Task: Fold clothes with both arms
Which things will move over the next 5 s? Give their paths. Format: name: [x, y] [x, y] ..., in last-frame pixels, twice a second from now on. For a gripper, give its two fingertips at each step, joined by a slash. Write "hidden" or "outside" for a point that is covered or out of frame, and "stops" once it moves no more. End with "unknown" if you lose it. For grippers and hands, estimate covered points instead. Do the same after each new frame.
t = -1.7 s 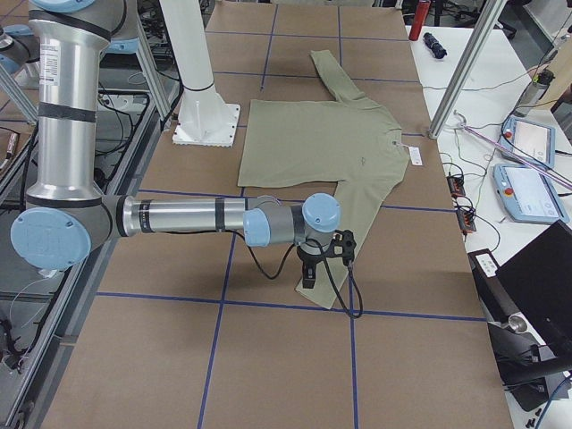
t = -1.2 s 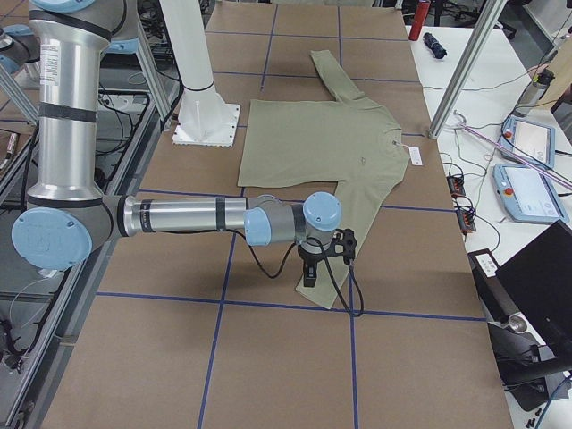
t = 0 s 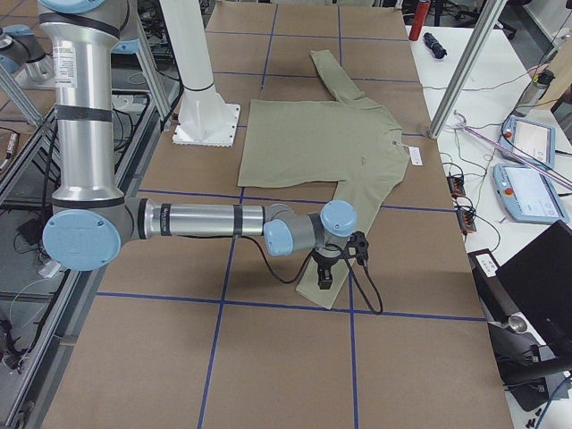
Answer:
olive green long-sleeve shirt: [331, 156] [331, 156] [331, 156] [331, 156] [331, 156] [331, 156] [331, 154] [330, 151] [328, 146] [326, 141] [324, 139]
robot's right gripper: [319, 256]/[321, 283] [333, 274]/[335, 302] [332, 292]/[329, 316] [331, 296]/[328, 316] [330, 296]/[327, 313] [329, 301]/[329, 302] [340, 267]/[340, 268] [350, 191]/[350, 191] [361, 113]/[360, 114] [351, 87]/[351, 88] [346, 84]/[346, 87]

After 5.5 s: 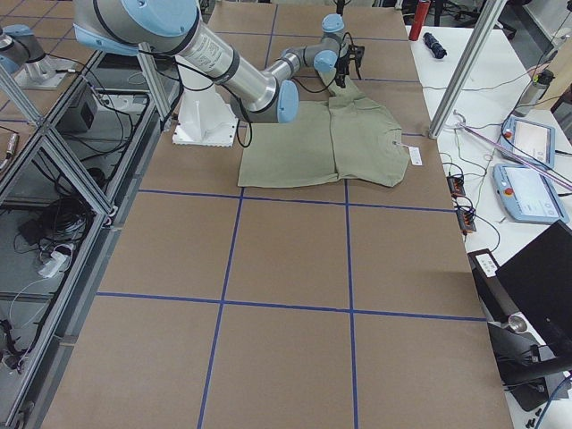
robot's left gripper: [339, 21]/[337, 26] [335, 37]/[333, 43] [330, 44]/[330, 49] [328, 48]/[327, 53] [326, 51]/[326, 53] [326, 51]/[326, 53] [325, 53]/[325, 53] [330, 50]/[330, 50] [341, 50]/[341, 50] [350, 69]/[350, 69] [357, 112]/[357, 112]
robot's right gripper: [347, 75]/[344, 87] [354, 88]/[348, 106] [356, 112]/[352, 131] [355, 115]/[351, 134] [354, 114]/[350, 133] [354, 113]/[350, 133] [354, 112]/[350, 131] [355, 117]/[350, 138] [359, 144]/[355, 168] [360, 157]/[355, 181] [354, 169]/[349, 195]

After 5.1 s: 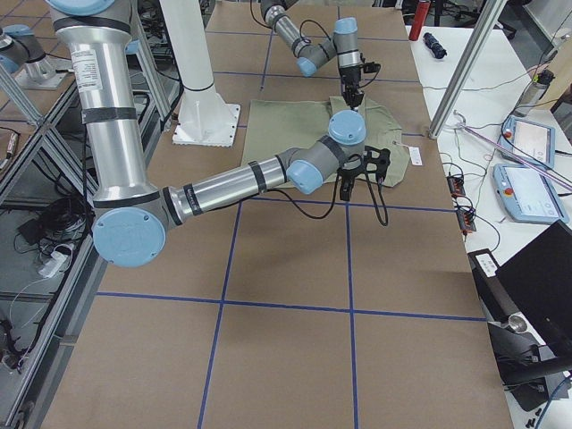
robot's left gripper: [355, 117]/[355, 117] [348, 140]/[348, 140] [350, 144]/[353, 144] [345, 120]/[353, 120] [338, 89]/[342, 91] [332, 77]/[334, 79] [330, 75]/[332, 76] [328, 71]/[330, 72] stops
robot's right gripper: [354, 170]/[348, 196] [353, 171]/[348, 197] [353, 170]/[347, 196] [338, 167]/[332, 191] [313, 150]/[304, 170] [285, 149]/[273, 166] [266, 156]/[252, 171] [256, 166]/[242, 178] [254, 172]/[240, 184] [250, 176]/[238, 186] [247, 179]/[237, 188]

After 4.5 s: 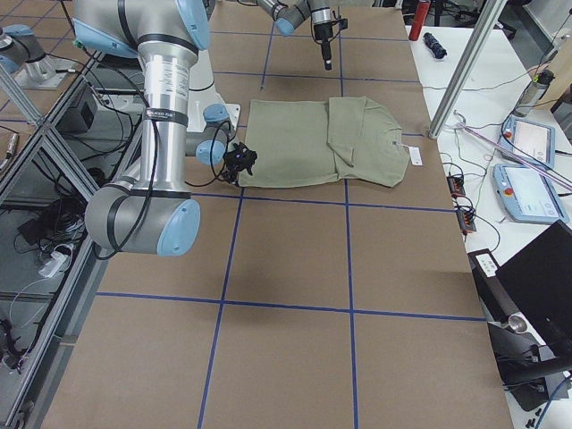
olive green long-sleeve shirt: [324, 143] [324, 143] [324, 143] [324, 143] [324, 143] [324, 143] [324, 143] [324, 143] [324, 142] [328, 140] [338, 139]
robot's left gripper: [327, 70]/[329, 71] [327, 70]/[328, 71] [326, 70]/[328, 71] [313, 70]/[317, 71] [280, 82]/[285, 86] [265, 87]/[270, 93] [253, 96]/[257, 102] [252, 101]/[253, 103] [251, 100]/[251, 100] [256, 87]/[256, 87] [301, 75]/[301, 75]
robot's right gripper: [250, 176]/[238, 186] [247, 179]/[237, 188] [242, 183]/[242, 184] [242, 174]/[241, 174] [244, 169]/[244, 170] [246, 168]/[245, 169] [246, 169]/[245, 169] [246, 169]/[245, 169] [246, 168]/[245, 169] [253, 157]/[252, 158] [297, 146]/[296, 147]

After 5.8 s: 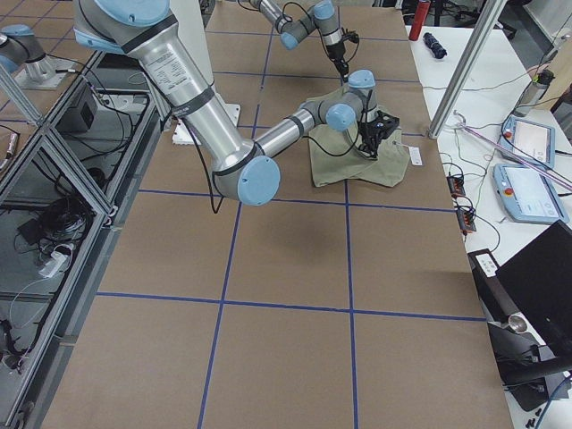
robot's left gripper: [345, 82]/[345, 82] [358, 88]/[359, 88] [360, 89]/[360, 89] [360, 90]/[361, 91] [360, 87]/[363, 90] stops
robot's right gripper: [373, 157]/[373, 157] [388, 167]/[387, 167] [389, 172]/[389, 172] [390, 172]/[389, 173] [392, 171]/[391, 171] [393, 172]/[393, 172] [395, 167]/[392, 171] [375, 161]/[366, 172] [342, 170]/[332, 181] [331, 177]/[319, 187] [328, 180]/[319, 188]

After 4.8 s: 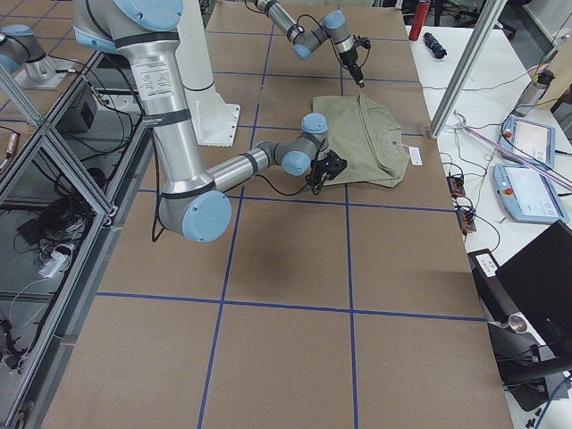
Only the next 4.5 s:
olive green long-sleeve shirt: [358, 141] [357, 143] [356, 144] [333, 151] [310, 157] [289, 164] [289, 164] [291, 161] [296, 156] [299, 152]
robot's left gripper: [358, 85]/[362, 88] [358, 85]/[361, 88] [357, 85]/[360, 88] [348, 85]/[351, 88] [323, 93]/[327, 94] [299, 106]/[305, 108] [295, 110]/[301, 113] [297, 112]/[302, 115] [307, 105]/[308, 105] [339, 90]/[339, 90]
robot's right gripper: [329, 179]/[318, 189] [326, 182]/[322, 186] [313, 182]/[313, 182] [277, 171]/[277, 171] [227, 157]/[227, 157] [215, 154]/[212, 155] [243, 150]/[226, 160] [248, 149]/[229, 160] [249, 149]/[230, 161] [253, 149]/[234, 161]

